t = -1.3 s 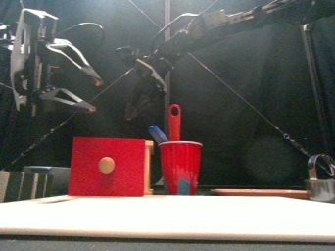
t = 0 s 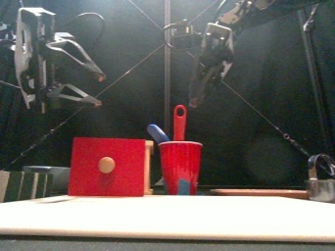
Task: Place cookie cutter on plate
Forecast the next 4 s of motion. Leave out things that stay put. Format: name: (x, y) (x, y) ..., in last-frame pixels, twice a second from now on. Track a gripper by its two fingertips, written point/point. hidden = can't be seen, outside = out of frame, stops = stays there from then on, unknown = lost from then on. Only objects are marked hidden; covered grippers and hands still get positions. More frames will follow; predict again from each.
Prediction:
metal cookie cutter with handle: (322, 183) (322, 183) (322, 183) (322, 183) (332, 185) (333, 185) (333, 185) (321, 179) (258, 149)
robot's left gripper: (92, 102)/(96, 68) (93, 103)/(96, 69) (92, 106)/(97, 73) (92, 109)/(97, 77) (92, 110)/(97, 78) (92, 111)/(97, 78) (92, 112)/(97, 80) stops
robot's right gripper: (208, 81)/(207, 97) (283, 93)/(275, 110) (330, 130)/(315, 142) (328, 135)/(312, 145) (325, 137)/(310, 146) (329, 130)/(315, 139) outside/(333, 154) (331, 148)/(327, 151) (261, 132)/(263, 135)

